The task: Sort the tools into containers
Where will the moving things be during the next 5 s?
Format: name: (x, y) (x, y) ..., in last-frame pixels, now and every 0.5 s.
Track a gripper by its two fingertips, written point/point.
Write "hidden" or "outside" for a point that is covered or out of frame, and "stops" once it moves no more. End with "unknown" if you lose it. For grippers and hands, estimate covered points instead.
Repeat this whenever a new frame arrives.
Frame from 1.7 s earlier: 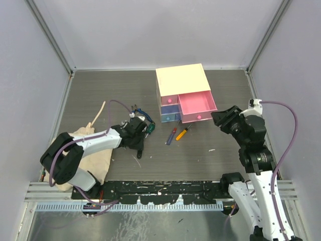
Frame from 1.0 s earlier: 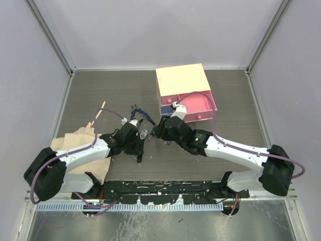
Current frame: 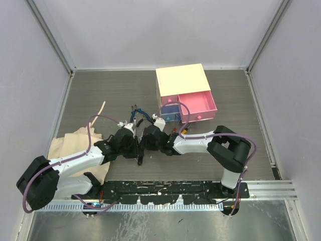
black-handled adjustable wrench: (141, 148) (139, 150) (141, 150) (147, 147) (162, 130) (184, 108) (181, 110) (171, 108) (161, 106) (159, 105) (157, 105)
robot's left gripper: (140, 154)/(142, 154) (138, 156)/(141, 155) (135, 150)/(141, 150) (123, 137)/(135, 136) (116, 113)/(131, 112) (119, 108)/(135, 109) (137, 96)/(150, 99) (150, 87)/(158, 92) (157, 86)/(159, 87) (155, 88)/(156, 88) (151, 87)/(152, 86)
robot's right gripper: (140, 144)/(147, 145) (138, 147)/(140, 148) (139, 147)/(141, 147) (144, 145)/(145, 145) (151, 134)/(152, 134) (190, 98)/(191, 98) (173, 110)/(174, 110) (159, 104)/(159, 103) (156, 103)/(156, 103) (156, 104)/(162, 99) (149, 115)/(160, 106)

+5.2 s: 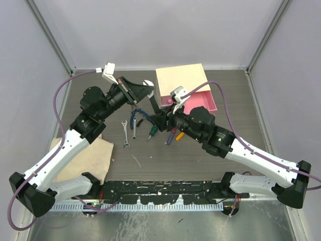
black-handled adjustable wrench: (156, 104) (162, 102) (175, 99) (188, 102) (196, 106) (197, 107) (197, 109) (196, 107) (196, 104) (196, 101) (193, 102)
robot's left gripper: (151, 86)/(152, 86) (147, 88)/(151, 87) (145, 89)/(153, 87) (139, 93)/(152, 93) (136, 97)/(150, 98) (135, 99)/(148, 100) (136, 100)/(149, 102) (136, 101)/(149, 102) stops
robot's right gripper: (150, 115)/(157, 110) (154, 115)/(158, 112) (167, 112)/(171, 111) (190, 109)/(195, 108) (193, 114)/(198, 113) (195, 116)/(199, 115) (197, 118)/(201, 117) (195, 115)/(200, 114) (195, 111)/(199, 110) (194, 107)/(198, 106) (192, 109)/(196, 107)

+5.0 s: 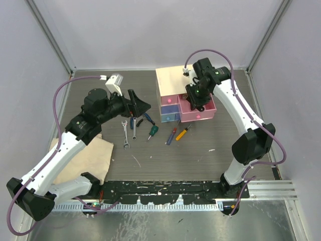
robot's left gripper: (137, 103)/(150, 105) (136, 104)/(149, 106) (136, 104)/(149, 106) (136, 105)/(149, 106) (137, 106)/(150, 106) (138, 106)/(150, 107) (136, 104)/(149, 104) (143, 84)/(158, 85) (153, 70)/(168, 73) (155, 66)/(169, 69) (160, 69)/(171, 72)
robot's right gripper: (192, 109)/(196, 107) (190, 105)/(197, 102) (193, 100)/(201, 97) (196, 100)/(205, 97) (195, 104)/(205, 100) (201, 100)/(211, 96) (202, 97)/(213, 95) (202, 116)/(211, 115) (196, 121)/(205, 120) (196, 120)/(204, 120) (194, 117)/(202, 116)

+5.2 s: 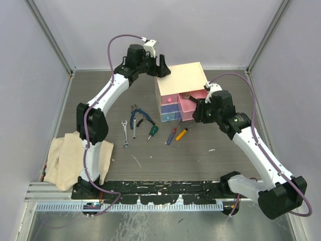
wide pink drawer: (197, 104) (195, 98) (192, 91) (191, 87) stops
wide purple drawer: (182, 98) (182, 98) (182, 98) (182, 97) (184, 98) (184, 98) (184, 98) (184, 98) (184, 98) (184, 100) (186, 103)
robot's left gripper: (161, 69)/(171, 72) (161, 69)/(171, 73) (161, 69)/(171, 73) (161, 70)/(171, 74) (159, 72)/(172, 76) (149, 68)/(165, 71) (146, 79)/(162, 82) (148, 81)/(164, 83) (151, 84)/(166, 85) stops
robot's right gripper: (194, 115)/(201, 114) (192, 109)/(200, 109) (188, 99)/(197, 99) (187, 95)/(195, 94) (193, 102)/(201, 103) (188, 114)/(195, 118) (189, 110)/(193, 113) (187, 108)/(190, 110) (186, 106)/(188, 108) (186, 106)/(187, 107) (188, 110)/(190, 112)

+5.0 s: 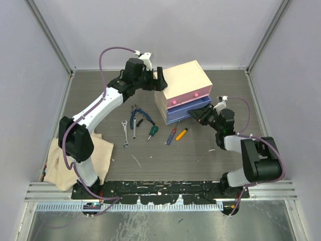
cream drawer cabinet: (183, 91) (185, 94) (187, 96) (188, 96) (188, 96) (189, 98) (190, 99) (189, 99) (188, 97) (187, 95) (185, 93)
wide pink drawer: (192, 86) (194, 90) (196, 92) (197, 92) (197, 92) (198, 94) (199, 95) (199, 95) (198, 93) (196, 91) (194, 88)
wide purple drawer: (186, 103) (189, 109) (191, 113) (191, 113) (191, 113) (192, 115) (194, 116) (193, 116) (191, 113) (191, 111) (190, 108)
robot's left gripper: (152, 84)/(167, 85) (153, 84)/(168, 85) (152, 84)/(168, 85) (162, 80)/(179, 90) (179, 89)/(191, 104) (180, 88)/(192, 103) (182, 89)/(195, 104) (184, 87)/(197, 102) (182, 86)/(196, 99) (178, 82)/(193, 94) (178, 82)/(193, 94)
robot's right gripper: (188, 111)/(190, 112) (192, 119)/(194, 120) (193, 124)/(195, 125) (194, 125)/(195, 126) (194, 125)/(196, 126) (195, 127)/(197, 128) (196, 129)/(198, 130) (194, 129)/(196, 130) (192, 140)/(193, 141) (196, 132)/(201, 136) (201, 111)/(207, 123)

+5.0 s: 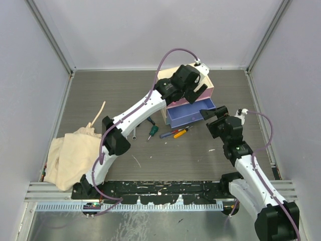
wide purple drawer: (190, 108) (190, 108) (190, 108) (190, 109) (191, 112) (193, 115) (194, 114) (196, 114) stops
robot's right gripper: (201, 111)/(207, 123) (201, 112)/(203, 124) (200, 109)/(201, 120) (199, 108)/(198, 117) (199, 114)/(199, 122) (202, 118)/(203, 127) (203, 116)/(204, 125) (207, 117)/(208, 126) (212, 114)/(213, 120) (212, 113)/(214, 123) (206, 118)/(208, 127)

